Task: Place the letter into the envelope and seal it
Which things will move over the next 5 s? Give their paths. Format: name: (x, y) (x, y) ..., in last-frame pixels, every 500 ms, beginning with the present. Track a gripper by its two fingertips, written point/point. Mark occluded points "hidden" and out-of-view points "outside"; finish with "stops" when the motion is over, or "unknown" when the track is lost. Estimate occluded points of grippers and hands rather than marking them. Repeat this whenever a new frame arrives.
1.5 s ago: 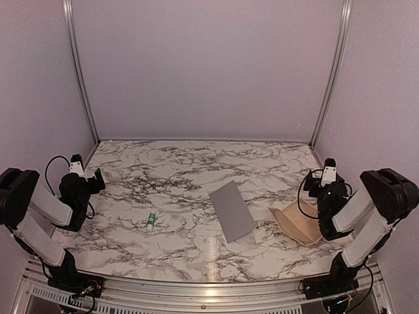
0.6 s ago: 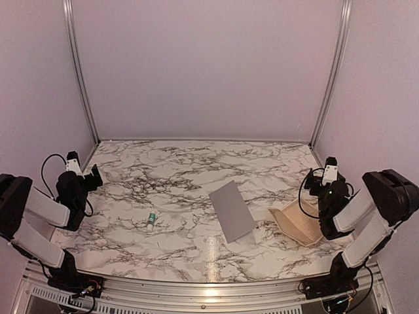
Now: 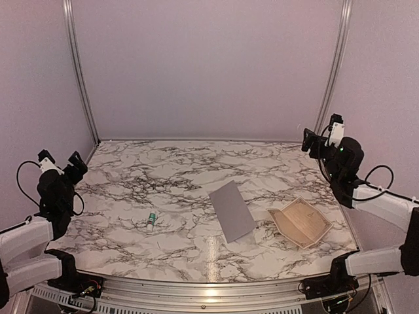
cream letter paper: (300, 223) (300, 223) (300, 223) (301, 222) (302, 222) (300, 217) (290, 204) (282, 183) (267, 172) (251, 166) (232, 160)
robot's left gripper: (59, 168)/(77, 152) (106, 158)/(126, 158) (158, 174)/(179, 191) (169, 185)/(191, 206) (168, 185)/(191, 206) (168, 185)/(190, 206) (167, 183)/(189, 205) (168, 179)/(188, 199) (184, 175)/(202, 192) (192, 170)/(211, 184) (188, 174)/(200, 180)
robot's right gripper: (305, 130)/(327, 135) (289, 151)/(310, 157) (265, 186)/(289, 185) (261, 208)/(287, 201) (269, 215)/(283, 210) (275, 209)/(275, 209) (275, 181)/(276, 181) (276, 152)/(277, 152) (275, 130)/(275, 130) (263, 127)/(263, 127) (229, 126)/(229, 126)

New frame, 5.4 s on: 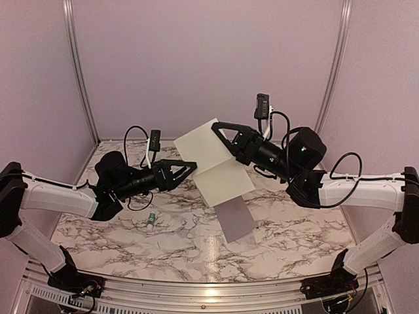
cream letter paper: (213, 164) (205, 164) (201, 168) (197, 172) (198, 177) (200, 177) (198, 178) (198, 170) (197, 165) stops
robot's left gripper: (189, 163)/(195, 165) (192, 156)/(191, 160) (189, 156)/(189, 157) (187, 158)/(186, 159) (191, 162)/(190, 162) (193, 162)/(193, 162) (194, 162)/(193, 162) (177, 161)/(174, 175) (175, 172)/(173, 181) (177, 174)/(175, 183) (177, 178)/(177, 179)
robot's right gripper: (213, 126)/(213, 126) (211, 127)/(211, 127) (210, 127)/(211, 126) (219, 146)/(229, 128) (212, 184)/(212, 158) (206, 188)/(205, 176) (206, 186)/(205, 185) (206, 175)/(206, 175) (208, 164)/(208, 164) (206, 165)/(206, 165) (208, 162)/(207, 161)

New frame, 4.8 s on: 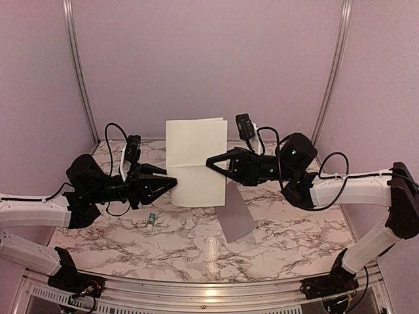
cream letter paper: (196, 162) (196, 164) (196, 165) (197, 166) (198, 168) (205, 176) (204, 183) (207, 195) (209, 191) (205, 181) (205, 173)
robot's left gripper: (177, 176)/(176, 182) (177, 175)/(177, 175) (175, 167)/(175, 167) (175, 165)/(175, 166) (169, 167)/(176, 181) (157, 167)/(164, 198) (183, 176)/(190, 209) (192, 184)/(197, 208) (196, 197)/(197, 199) (187, 185)/(187, 185) (187, 182)/(188, 183)
robot's right gripper: (208, 162)/(208, 161) (210, 167)/(204, 161) (204, 170)/(203, 165) (203, 166)/(203, 166) (209, 170)/(209, 169) (215, 180)/(215, 180) (212, 186)/(212, 186) (210, 187)/(210, 187) (209, 187)/(208, 181) (229, 175)/(232, 147) (218, 192)/(217, 168)

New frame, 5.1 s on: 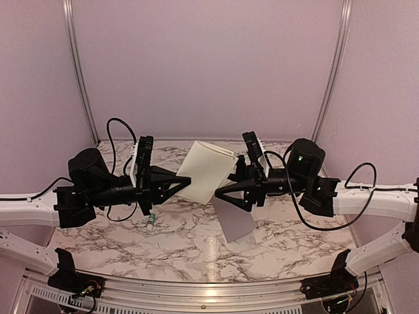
cream letter paper: (205, 171) (212, 170) (217, 176) (220, 184) (220, 189) (220, 193) (220, 189) (211, 169) (207, 162) stops
robot's left gripper: (190, 180)/(190, 181) (199, 178)/(199, 179) (185, 166)/(189, 192) (194, 174)/(193, 196) (205, 182)/(205, 199) (213, 186)/(213, 193) (214, 185)/(214, 185) (202, 161)/(202, 161) (196, 154)/(196, 154) stops
robot's right gripper: (216, 192)/(214, 172) (209, 180)/(208, 178) (212, 182)/(212, 182) (217, 196)/(217, 196) (218, 201)/(218, 201) (218, 204)/(218, 204) (221, 215)/(214, 187) (224, 204)/(216, 177) (221, 188)/(214, 166) (211, 178)/(207, 167) (208, 171)/(208, 171)

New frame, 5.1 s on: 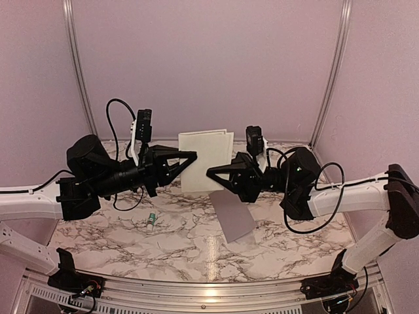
cream letter paper: (206, 160) (228, 156) (263, 151) (285, 149) (292, 152) stops
grey envelope: (232, 211) (232, 211) (232, 211) (232, 211) (232, 211) (231, 210) (230, 209) (222, 207) (220, 208) stops
robot's left gripper: (195, 154)/(195, 155) (190, 153)/(200, 173) (192, 169)/(211, 187) (230, 204)/(252, 228) (237, 223)/(254, 248) (236, 229)/(246, 243) (234, 225)/(239, 231) (196, 221)/(202, 229) (191, 215)/(205, 233) (205, 214)/(213, 232) (215, 216)/(217, 226)
robot's right gripper: (208, 172)/(208, 172) (230, 165)/(230, 165) (263, 159)/(263, 159) (284, 157)/(284, 157) (290, 158)/(290, 158) stops

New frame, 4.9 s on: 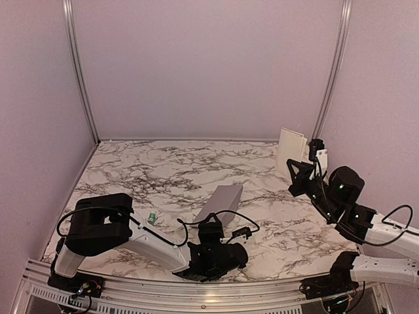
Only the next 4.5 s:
cream letter paper: (291, 154) (290, 154) (289, 155) (288, 155) (270, 173) (255, 184) (245, 190) (245, 190) (239, 191) (228, 196)
grey envelope: (218, 208) (221, 207) (229, 198) (225, 173) (214, 178) (222, 196) (227, 209) (227, 214) (222, 219) (213, 222)
robot's left gripper: (212, 215)/(215, 229) (223, 218)/(223, 218) (222, 208)/(222, 208) (207, 180)/(207, 180) (192, 176)/(192, 176) (197, 188)/(197, 188) (201, 198)/(201, 198) (202, 203)/(202, 203) (199, 210)/(199, 210) (194, 210)/(194, 210)
robot's right gripper: (289, 161)/(289, 161) (288, 161)/(288, 161) (287, 162)/(287, 162) (286, 161)/(286, 161) (268, 184)/(268, 184) (252, 200)/(252, 199) (249, 196)/(249, 196) (249, 195)/(250, 194) (244, 197)/(244, 197) (235, 202)/(235, 202)

